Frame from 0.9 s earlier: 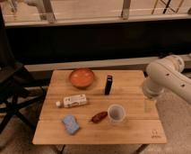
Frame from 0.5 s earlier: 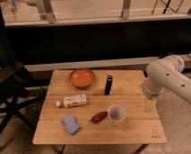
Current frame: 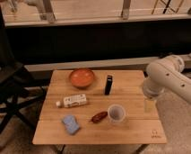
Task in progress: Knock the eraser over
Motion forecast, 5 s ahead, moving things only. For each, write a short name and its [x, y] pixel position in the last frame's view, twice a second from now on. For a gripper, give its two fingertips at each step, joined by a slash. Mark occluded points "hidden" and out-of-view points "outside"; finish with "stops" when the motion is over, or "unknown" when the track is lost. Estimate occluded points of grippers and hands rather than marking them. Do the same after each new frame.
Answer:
robot's right gripper: [147, 113]/[141, 91] [147, 113]/[141, 91] [147, 113]/[141, 91] [146, 110]/[140, 89] [142, 107]/[137, 86] [139, 104]/[134, 84] [136, 103]/[132, 83] [134, 102]/[129, 83] [133, 102]/[128, 83] [132, 102]/[127, 83] [131, 101]/[125, 83]

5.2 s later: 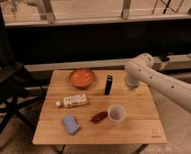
black eraser: [109, 85] [109, 85] [109, 85] [109, 85] [109, 85] [109, 85] [109, 85] [108, 85] [109, 86] [113, 87] [116, 90]
robot's right gripper: [131, 101]/[125, 83] [130, 100]/[124, 83] [129, 100]/[123, 83] [127, 99]/[122, 84] [123, 95]/[121, 89] [118, 92]/[118, 91] [114, 92]/[113, 91] [108, 92]/[107, 91] [104, 92]/[104, 91] [103, 93]/[102, 92] [104, 94]/[104, 93]

